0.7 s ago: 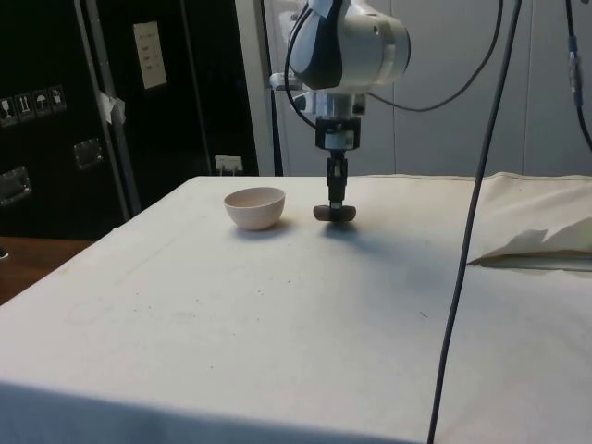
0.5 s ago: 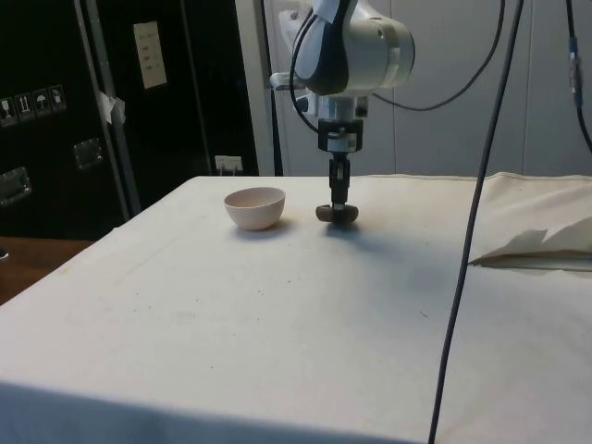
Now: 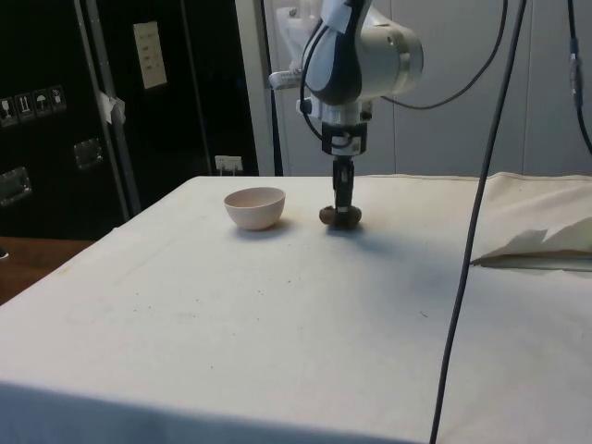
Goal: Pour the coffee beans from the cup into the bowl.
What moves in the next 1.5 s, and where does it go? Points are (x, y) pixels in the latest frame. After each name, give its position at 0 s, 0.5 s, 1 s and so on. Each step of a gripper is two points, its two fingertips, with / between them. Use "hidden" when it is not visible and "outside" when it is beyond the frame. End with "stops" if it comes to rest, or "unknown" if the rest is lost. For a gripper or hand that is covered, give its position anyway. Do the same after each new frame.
robot gripper: (342, 223)/(343, 216) (343, 226)/(344, 214) (336, 205)/(338, 195) (331, 193)/(334, 183)

